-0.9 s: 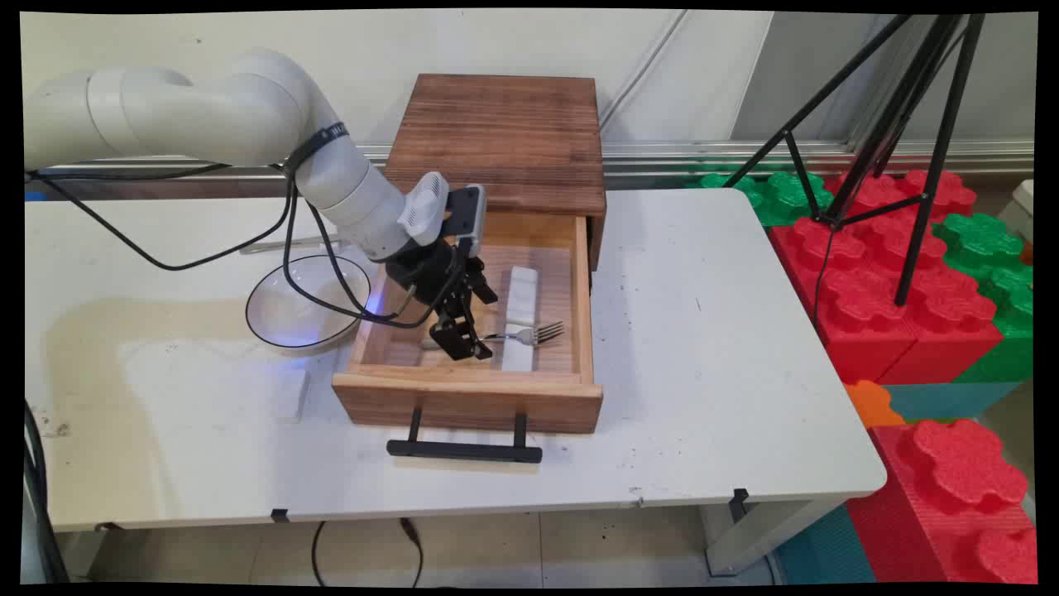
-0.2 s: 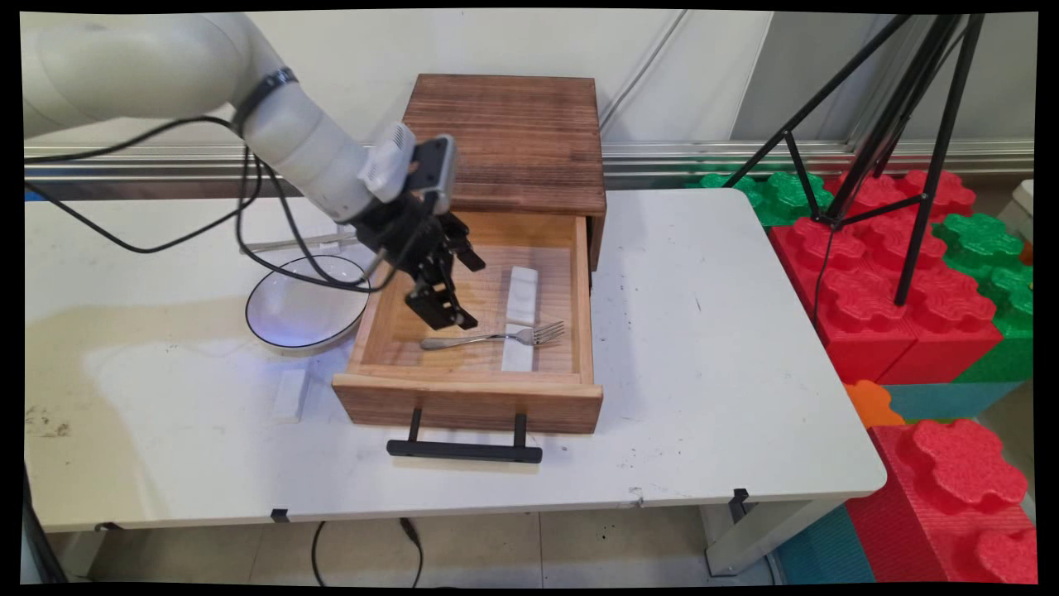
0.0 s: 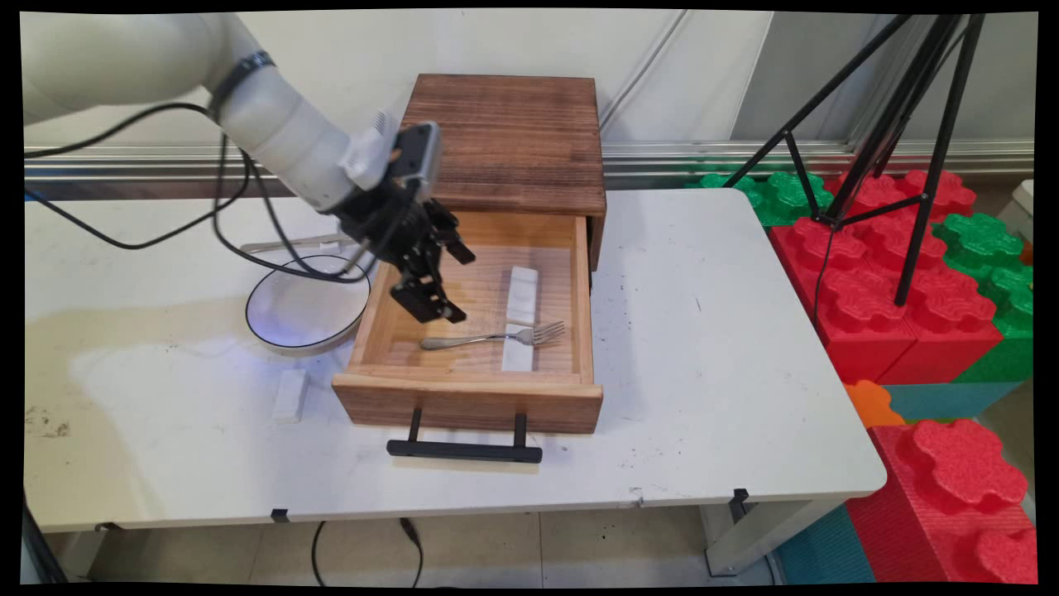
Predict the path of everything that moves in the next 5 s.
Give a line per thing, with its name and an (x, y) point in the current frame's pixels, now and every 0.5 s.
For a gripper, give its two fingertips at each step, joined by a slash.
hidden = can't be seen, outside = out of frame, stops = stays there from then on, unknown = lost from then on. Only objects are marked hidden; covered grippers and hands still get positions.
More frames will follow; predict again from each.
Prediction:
black robot gripper: (462, 318)/(472, 260) (409, 300)/(425, 241) (345, 284)/(368, 225) (296, 256)/(316, 201) (275, 242)/(294, 191) (271, 248)/(286, 200) (272, 253)/(285, 208) (282, 257)/(293, 215) (291, 259)/(300, 225) (298, 250)/(303, 234) (299, 245)/(303, 237)

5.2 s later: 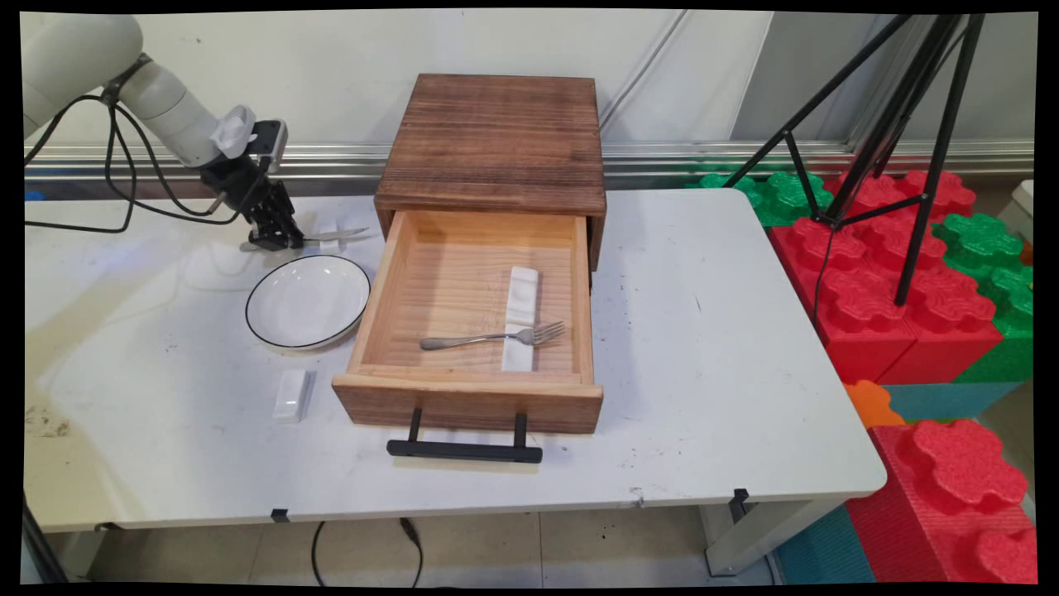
silver table knife: (304, 238) (297, 232) (285, 225) (276, 214) (301, 209) (356, 220) (415, 233) (455, 243) (495, 253) (500, 269) (496, 276)
black robot gripper: (299, 245)/(303, 237) (292, 239)/(296, 231) (280, 232)/(283, 223) (271, 223)/(275, 213) (295, 219)/(299, 208) (348, 231)/(353, 219) (405, 245)/(410, 233) (445, 254)/(449, 243) (485, 263)/(488, 252) (491, 277)/(495, 265) (488, 285)/(491, 273)

